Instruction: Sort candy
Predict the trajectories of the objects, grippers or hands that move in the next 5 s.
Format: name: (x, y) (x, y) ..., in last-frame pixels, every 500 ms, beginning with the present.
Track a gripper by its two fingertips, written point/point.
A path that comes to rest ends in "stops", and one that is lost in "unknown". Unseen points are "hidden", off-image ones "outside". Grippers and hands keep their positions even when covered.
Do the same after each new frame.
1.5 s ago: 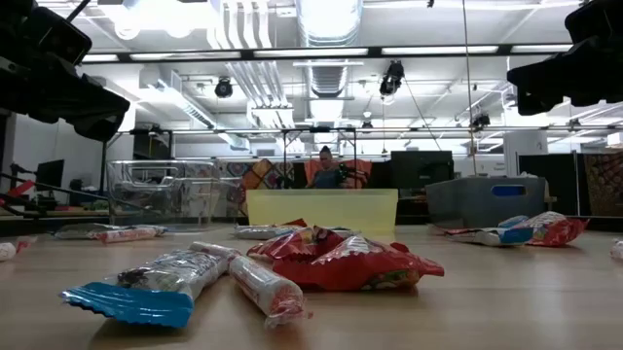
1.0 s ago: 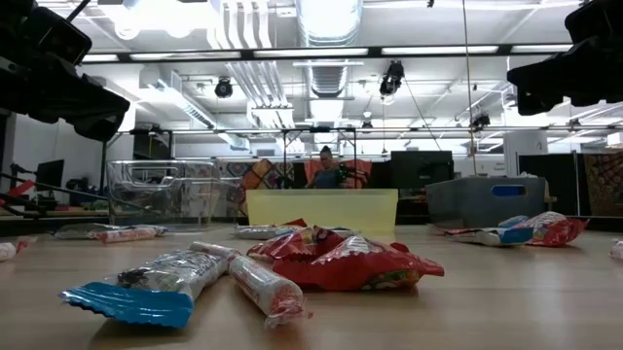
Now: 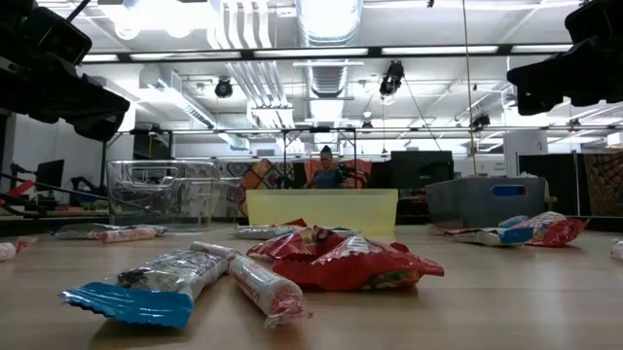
blue and white candy bar: (514, 225) (514, 225) (514, 225) (514, 225) (514, 225) (514, 225) (514, 225) (517, 225) (499, 224) (493, 221) (505, 227)
robot's left gripper: (124, 109)/(124, 109) (134, 74)/(134, 74) (147, 5)/(147, 5) (173, 31)/(173, 31) (189, 38)/(189, 38) (198, 66)/(198, 66) (196, 59)/(196, 59) (199, 69)/(199, 69) (199, 70)/(199, 70) (200, 75)/(200, 75) (200, 83)/(200, 83)
robot's right gripper: (507, 95)/(507, 95) (507, 91)/(507, 91) (494, 51)/(494, 51) (486, 66)/(486, 66) (502, 154)/(502, 154) (535, 160)/(536, 161) (521, 186)/(543, 191) (510, 226)/(533, 225) (518, 237)/(521, 236) (504, 205)/(504, 205) (481, 164)/(481, 164)

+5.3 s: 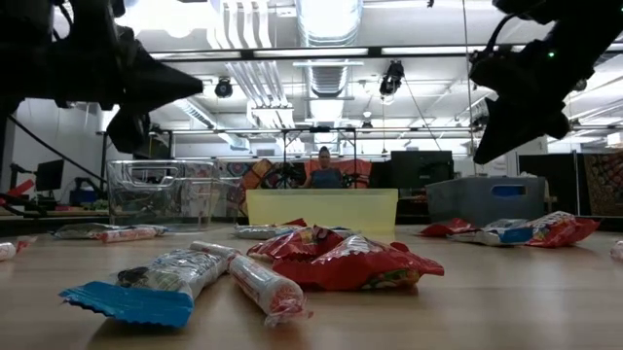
blue and white candy bar: (506, 227) (506, 227) (508, 228) (490, 205) (459, 167) (428, 128) (396, 132) (364, 147) (362, 164) (359, 181) hidden
robot's left gripper: (201, 85)/(201, 85) (222, 44)/(222, 44) (223, 16)/(223, 16) (219, 15)/(219, 15) (222, 25)/(222, 25) (222, 29)/(222, 29) (221, 27)/(221, 27) (218, 22)/(218, 22) stops
robot's right gripper: (478, 162)/(478, 162) (483, 169)/(483, 169) (495, 208)/(520, 209) (507, 232)/(523, 230) (511, 220)/(513, 220) (431, 141)/(432, 143) (368, 116)/(369, 117) (361, 152)/(362, 152) (354, 172)/(354, 171) (358, 184)/(358, 184) (349, 193)/(349, 191)

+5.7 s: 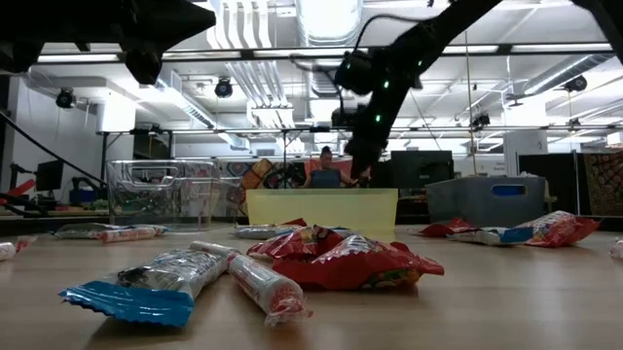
red and white candy roll: (128, 234) (128, 234) (128, 234) (128, 234) (128, 234) (131, 233) (134, 233) (150, 182) (169, 119) (181, 116) (191, 139)
robot's left gripper: (215, 16)/(215, 16) (217, 54)/(217, 54) (124, 152)/(124, 151) (134, 199)/(143, 203) (125, 220)/(134, 229) (134, 237)/(140, 241) (137, 236)/(138, 237) (128, 178)/(128, 178) (166, 85)/(166, 85) (182, 123)/(181, 123) (189, 143)/(188, 143)
robot's right gripper: (354, 173)/(356, 169) (353, 101)/(355, 105) (367, 54)/(369, 62) (369, 54)/(373, 66) (370, 55)/(373, 67) (371, 57)/(375, 69) (375, 72)/(377, 84) (385, 100)/(386, 109) (379, 95)/(380, 103) (377, 92)/(378, 100) (376, 91)/(376, 99)

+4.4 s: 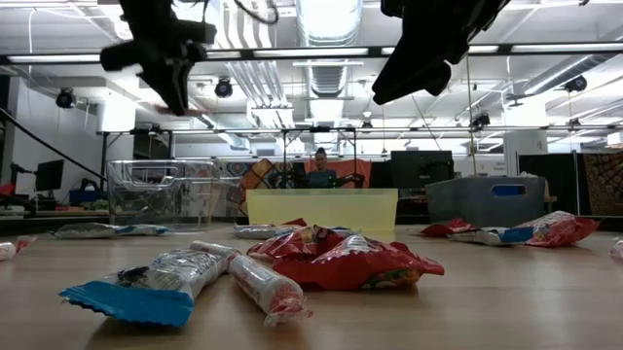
red and white candy roll: (179, 112) (189, 134) (194, 156) (194, 177) (196, 190) (198, 203) (197, 211) (196, 220) stops
robot's left gripper: (181, 116)/(181, 117) (190, 138)/(189, 138) (196, 164)/(195, 164) (194, 181)/(194, 181) (195, 200)/(195, 200) (199, 205)/(199, 205) (203, 203)/(202, 203) (202, 202)/(201, 205) (195, 182)/(195, 182) (219, 134)/(220, 132) (204, 122)/(206, 118)
robot's right gripper: (377, 92)/(378, 100) (376, 91)/(377, 99) (376, 92)/(376, 98) (373, 90)/(374, 96) (373, 93)/(373, 99) (373, 96)/(374, 103) (373, 96)/(373, 102) (369, 92)/(370, 99) (369, 91)/(370, 98) (366, 85)/(367, 92) (372, 74)/(374, 86)

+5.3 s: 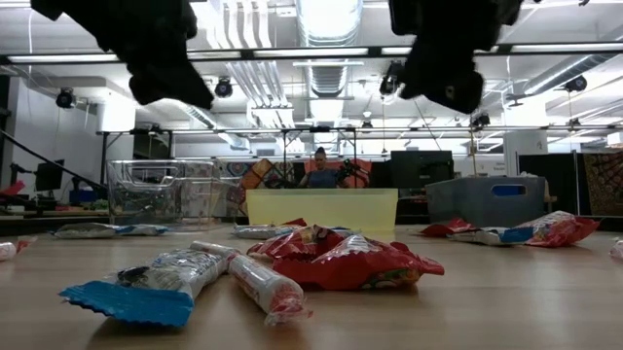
blue and white candy bar: (492, 236) (492, 236) (492, 236) (491, 236) (486, 230) (455, 209) (378, 130) (344, 116) (353, 162) (360, 190) (362, 197)
robot's left gripper: (213, 104)/(214, 98) (233, 91)/(234, 85) (214, 64)/(214, 58) (217, 68)/(217, 62) stops
robot's right gripper: (407, 84)/(408, 95) (497, 149)/(500, 152) (489, 171)/(491, 172) (483, 206)/(492, 208) (472, 241)/(486, 238) (449, 211)/(450, 211) (365, 106)/(366, 108) (345, 120)/(345, 120) (350, 171)/(349, 171) (355, 193)/(354, 193) (357, 199)/(356, 199)

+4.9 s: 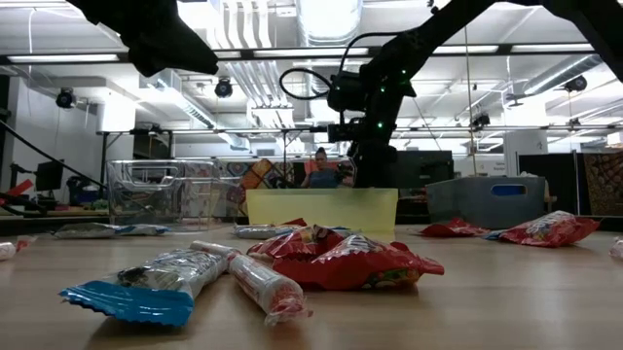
robot's left gripper: (215, 70)/(215, 64) (215, 70)/(215, 64) (215, 69)/(215, 63) (217, 64)/(218, 57) (216, 56)/(216, 48) (217, 53)/(217, 45) (219, 52)/(219, 45) (223, 64)/(224, 57) (225, 63)/(225, 56) (230, 63)/(231, 56) (245, 73)/(247, 66)
robot's right gripper: (357, 197)/(356, 196) (356, 199)/(356, 198) (354, 149)/(355, 151) (384, 121)/(387, 127) (441, 130)/(446, 136) (459, 166)/(470, 168) (472, 198)/(485, 197) (467, 215)/(481, 216) (458, 226)/(472, 228) (457, 234)/(461, 234) (452, 215)/(452, 215)

